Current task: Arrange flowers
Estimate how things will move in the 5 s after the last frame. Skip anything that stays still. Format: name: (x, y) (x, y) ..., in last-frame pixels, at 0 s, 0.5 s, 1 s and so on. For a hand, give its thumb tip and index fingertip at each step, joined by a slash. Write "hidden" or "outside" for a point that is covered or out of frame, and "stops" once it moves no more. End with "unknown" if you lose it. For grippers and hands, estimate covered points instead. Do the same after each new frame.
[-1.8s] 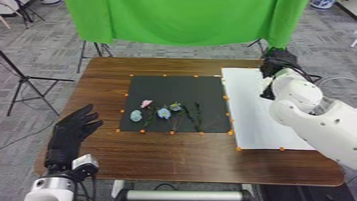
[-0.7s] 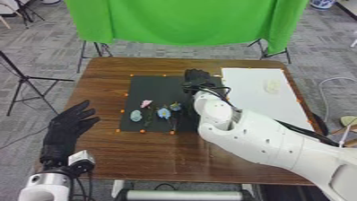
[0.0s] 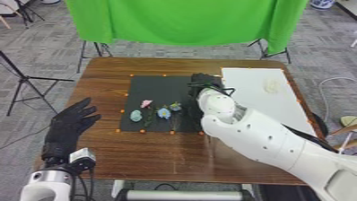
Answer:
right hand: (195, 100)/(190, 95) (190, 105)/(186, 101) (186, 104)/(181, 100) (189, 104)/(184, 100) (190, 104)/(185, 100) (189, 105)/(184, 98) (210, 97)/(204, 91) (231, 89)/(224, 85) (249, 83)/(242, 80) (257, 86)/(250, 83) (265, 89)/(258, 86)

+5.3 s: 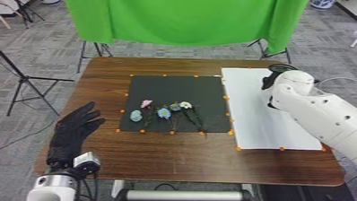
large cream flower: hidden hidden hidden (264, 86) hidden hidden hidden hidden hidden (224, 116) (218, 119)
left hand: (96, 127)/(104, 120) (97, 126)/(106, 120) (97, 126)/(106, 118) (98, 125)/(108, 117) (100, 124)/(109, 116) (101, 123)/(110, 116) (101, 124)/(110, 117) (99, 126)/(109, 119) (98, 127)/(107, 121) stops
right hand: (269, 91)/(263, 88) (267, 93)/(260, 90) (267, 94)/(261, 92) (268, 93)/(263, 92) (264, 91)/(257, 90) (261, 92)/(254, 91) (263, 93)/(257, 91) (261, 89)/(255, 85) (243, 104)/(237, 102) (228, 115)/(221, 114) (219, 120)/(211, 120)

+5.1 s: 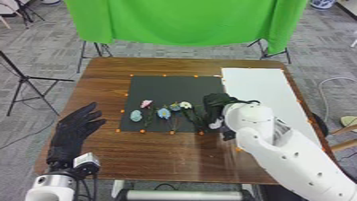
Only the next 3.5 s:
large cream flower: (216, 120) (211, 118) stops
left hand: (97, 127)/(106, 121) (98, 127)/(107, 121) (98, 128)/(107, 122) (98, 129)/(107, 123) (94, 129)/(102, 122) (83, 127)/(90, 119) (70, 124)/(78, 116) (58, 122)/(67, 113)
right hand: (217, 121)/(209, 121) (213, 119)/(204, 120) (212, 120)/(202, 121) (211, 119)/(201, 118) (217, 109)/(203, 100) (231, 96)/(215, 82) (245, 97)/(234, 86) (258, 97)/(254, 91)

